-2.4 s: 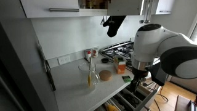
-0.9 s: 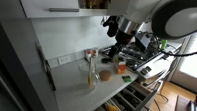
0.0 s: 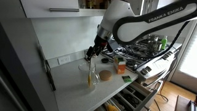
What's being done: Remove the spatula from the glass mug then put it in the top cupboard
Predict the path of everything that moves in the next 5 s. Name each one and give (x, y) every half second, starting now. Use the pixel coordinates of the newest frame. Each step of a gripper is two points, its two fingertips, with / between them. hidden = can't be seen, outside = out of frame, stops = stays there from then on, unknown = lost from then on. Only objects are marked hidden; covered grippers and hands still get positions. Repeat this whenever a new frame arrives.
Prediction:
gripper: (96, 55)/(89, 60) (92, 59)/(88, 61) (90, 60)/(89, 61) (90, 55)/(89, 55) (93, 40)/(91, 40) (97, 36)/(95, 36) (98, 41)/(92, 44) (90, 47)/(85, 53) (88, 55)/(86, 62) (87, 55)/(85, 62) (87, 57)/(86, 63)

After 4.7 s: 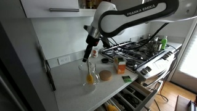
yellow spatula with metal handle: (89, 73) (89, 73) (89, 73) (89, 73) (89, 73) (88, 70) (87, 64) (88, 53) (90, 44) (92, 34) (94, 25)
gripper: (86, 55)/(84, 61) (87, 58)/(86, 64) (86, 61)/(86, 64) (88, 60)/(87, 65) (87, 62)/(87, 63) (87, 61)/(87, 62) (86, 54)/(86, 55) (89, 39)/(89, 40) (95, 32)/(94, 33) (95, 32)/(95, 33) (100, 16)/(99, 16)

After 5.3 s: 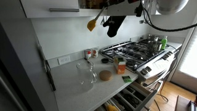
yellow spatula with metal handle: (95, 20) (96, 7) (95, 0) (94, 0) (94, 1) hidden hidden hidden hidden hidden hidden
gripper: (105, 5)/(104, 6) outside outside outside outside outside outside outside outside outside outside

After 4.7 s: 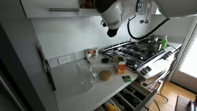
gripper: outside outside outside outside outside/(89, 1) outside/(86, 0) outside outside outside outside outside

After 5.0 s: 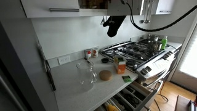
gripper: outside outside outside outside (93, 3)/outside (91, 5)/outside (90, 7)/outside (93, 8)/outside (95, 7)/outside (98, 8)/outside (99, 8)/outside

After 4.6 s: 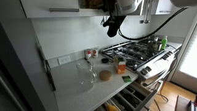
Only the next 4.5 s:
gripper: (98, 8)/outside (98, 7)/outside (97, 5)/outside (100, 6)/outside (103, 7)/outside (117, 13)/outside (131, 20)/(124, 6) (134, 20)/(128, 6) (153, 14)/(149, 1) (154, 3)/outside

